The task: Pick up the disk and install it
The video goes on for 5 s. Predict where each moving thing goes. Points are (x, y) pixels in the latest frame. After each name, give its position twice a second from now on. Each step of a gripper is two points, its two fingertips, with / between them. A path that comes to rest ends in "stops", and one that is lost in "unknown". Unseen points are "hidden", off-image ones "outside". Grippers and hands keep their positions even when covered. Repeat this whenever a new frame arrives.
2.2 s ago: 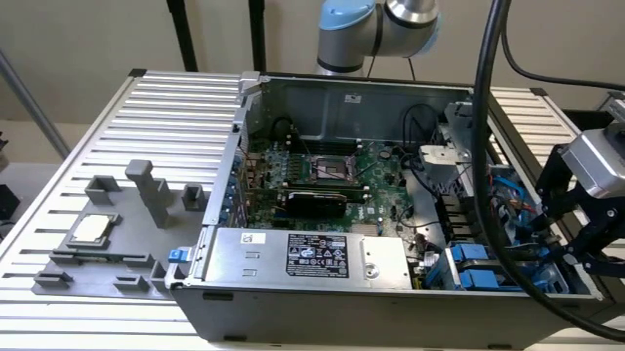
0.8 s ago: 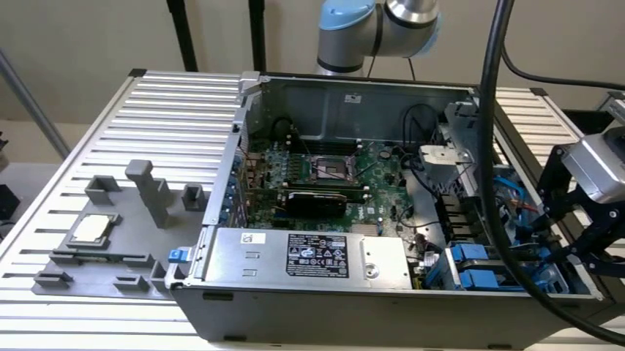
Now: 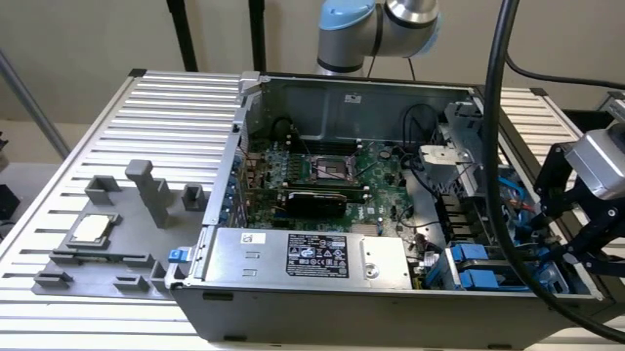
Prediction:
gripper: (534, 203)/(580, 274) (533, 202)/(579, 274) (533, 202)/(578, 274) (534, 203)/(580, 274) (539, 219)/(566, 261) (547, 241)/(547, 241) (544, 241)/(544, 241) (536, 240)/(536, 240) (533, 242)/(533, 242) (530, 245)/(530, 245) (527, 246)/(527, 246)

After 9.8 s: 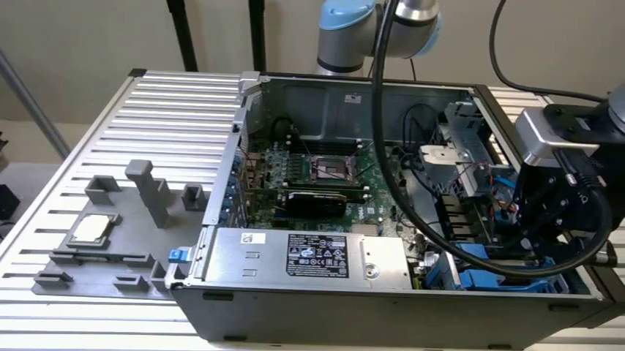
gripper: (520, 243)/(520, 243) (519, 244)/(519, 244) (518, 244)/(518, 244) (517, 244)/(517, 244) (518, 244)/(518, 244) (515, 229)/(526, 256) (515, 203)/(543, 268) (524, 192)/(555, 258) (530, 184)/(563, 250) (526, 182)/(558, 249) (520, 180)/(551, 245)

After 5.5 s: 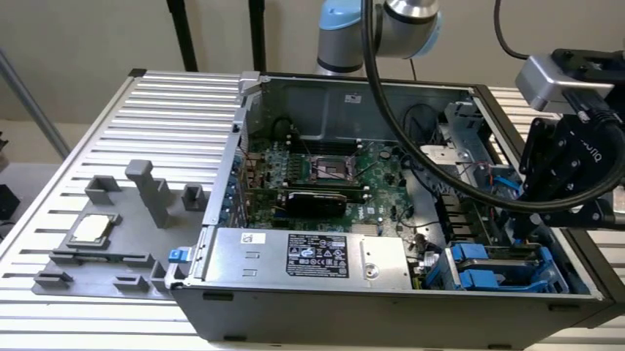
gripper: (519, 183)/(550, 247) (520, 183)/(551, 248) (520, 184)/(551, 249) (519, 186)/(551, 250) (518, 189)/(549, 254) (525, 227)/(525, 227) (517, 227)/(517, 227) (511, 230)/(511, 230) (510, 233)/(510, 233) (509, 238)/(509, 238) (509, 241)/(509, 241)

